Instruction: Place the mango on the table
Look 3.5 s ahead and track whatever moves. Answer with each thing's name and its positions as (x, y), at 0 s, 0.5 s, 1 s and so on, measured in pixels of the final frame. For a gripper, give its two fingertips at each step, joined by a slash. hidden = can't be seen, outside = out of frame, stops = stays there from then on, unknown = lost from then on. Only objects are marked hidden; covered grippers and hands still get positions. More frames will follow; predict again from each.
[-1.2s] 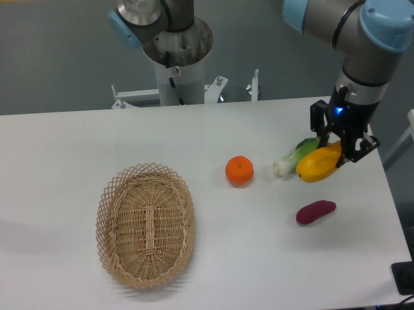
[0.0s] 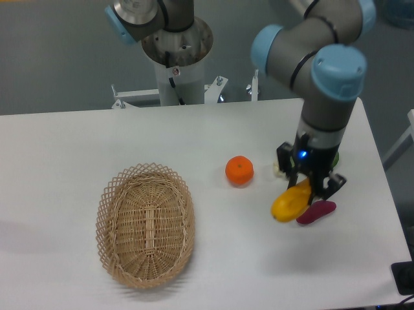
yellow mango: (292, 201) (258, 239) (239, 251) (231, 251) (235, 255) stops
gripper: (309, 203)/(293, 192) (276, 239)/(262, 228) (253, 250)/(240, 239) (247, 249)/(233, 237) (257, 255)/(230, 231) (289, 251)/(256, 227) (339, 197)/(302, 171) (360, 166)/(324, 140)

